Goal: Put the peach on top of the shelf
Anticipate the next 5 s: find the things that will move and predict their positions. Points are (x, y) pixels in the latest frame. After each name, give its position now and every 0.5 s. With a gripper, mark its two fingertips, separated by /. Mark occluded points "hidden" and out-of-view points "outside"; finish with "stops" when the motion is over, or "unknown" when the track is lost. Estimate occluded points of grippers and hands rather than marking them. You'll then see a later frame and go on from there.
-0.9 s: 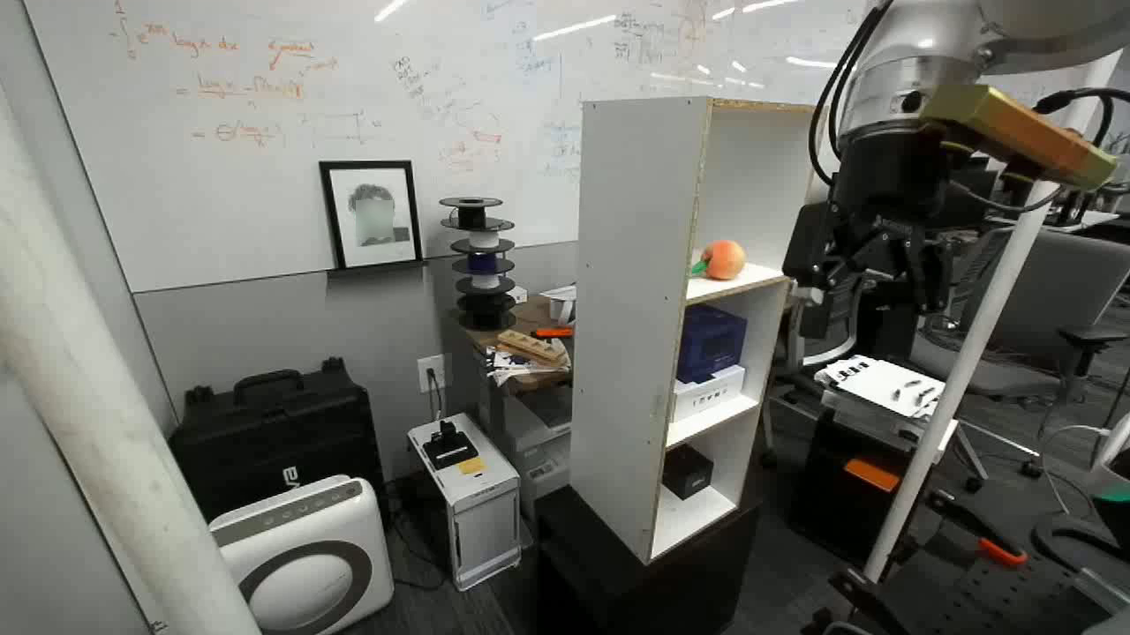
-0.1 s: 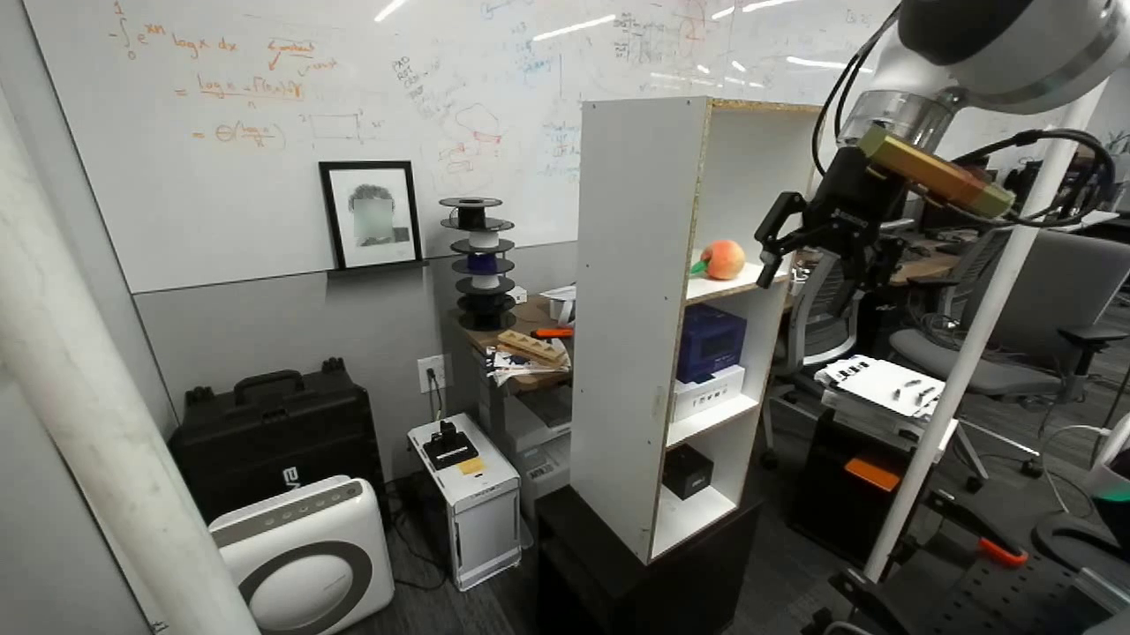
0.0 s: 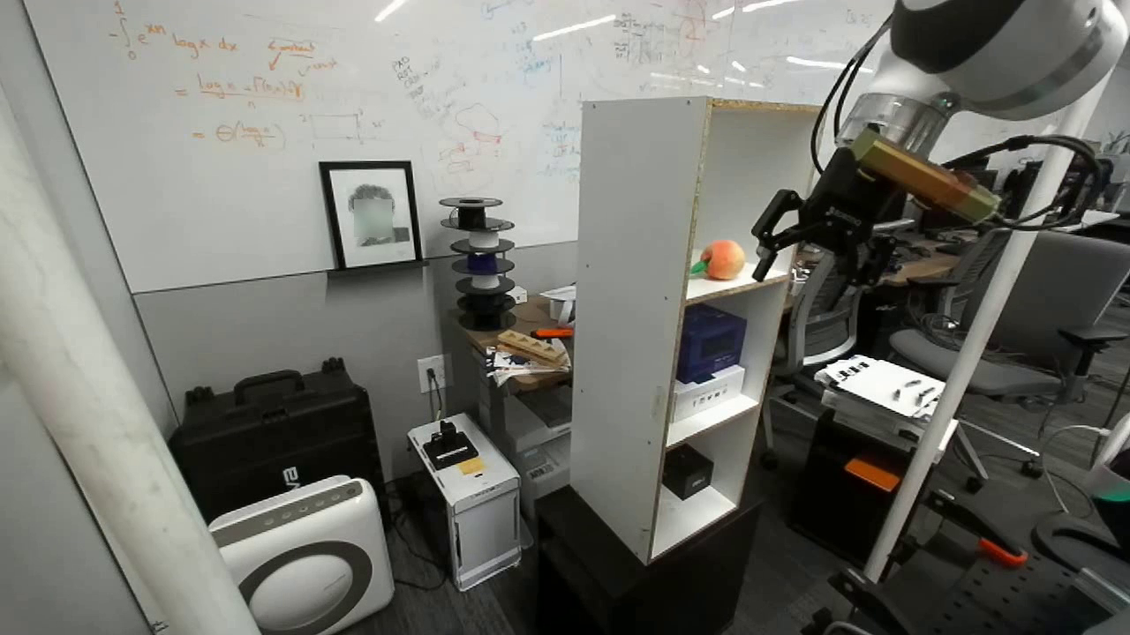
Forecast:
orange peach with green leaf: (722, 259) (722, 259) (722, 259) (722, 259) (722, 259) (719, 258) (728, 263) (770, 248) (793, 131) (770, 91) (745, 72)
gripper: (823, 310)/(759, 284) (759, 276)/(709, 253) (755, 272)/(707, 260) (748, 261)/(702, 248) (742, 274)/(697, 262) (738, 272)/(700, 261) (742, 272)/(706, 262) (793, 265)/(750, 255) (818, 147)/(775, 127) (794, 96)/(755, 72) (758, 97)/(721, 73)

